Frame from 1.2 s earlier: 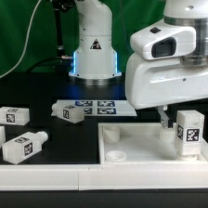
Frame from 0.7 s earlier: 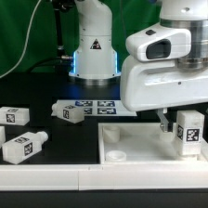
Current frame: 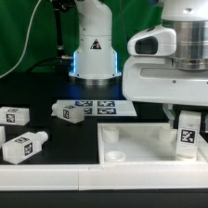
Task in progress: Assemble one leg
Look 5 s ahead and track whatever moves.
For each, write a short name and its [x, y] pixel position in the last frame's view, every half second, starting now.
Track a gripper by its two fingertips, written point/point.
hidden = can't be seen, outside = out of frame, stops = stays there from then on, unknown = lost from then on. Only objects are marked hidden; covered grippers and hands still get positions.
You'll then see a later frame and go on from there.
white table leg with tags: [188, 136] [188, 136] [189, 136] [191, 136] [191, 136] [190, 137] [189, 137] [189, 137] [191, 137] [192, 138] [193, 138]
gripper: [180, 128]/[199, 129] [183, 128]/[196, 132] [179, 127]/[201, 133] [176, 122]/outside [171, 133]/outside [180, 132]/[205, 136] [189, 131]/[203, 137] [189, 132]/[202, 138] [178, 126]/outside [174, 132]/outside [181, 130]/[204, 128]

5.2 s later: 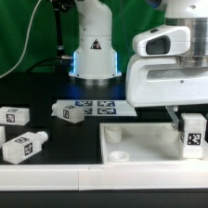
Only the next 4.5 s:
gripper: [184, 130]/[202, 129] [185, 128]/[201, 133] [183, 127]/[200, 134] [168, 128]/outside [176, 134]/outside [183, 132]/[203, 132] [185, 130]/[200, 135] [189, 129]/[197, 136] [193, 129]/[194, 136] [194, 123]/[197, 135]

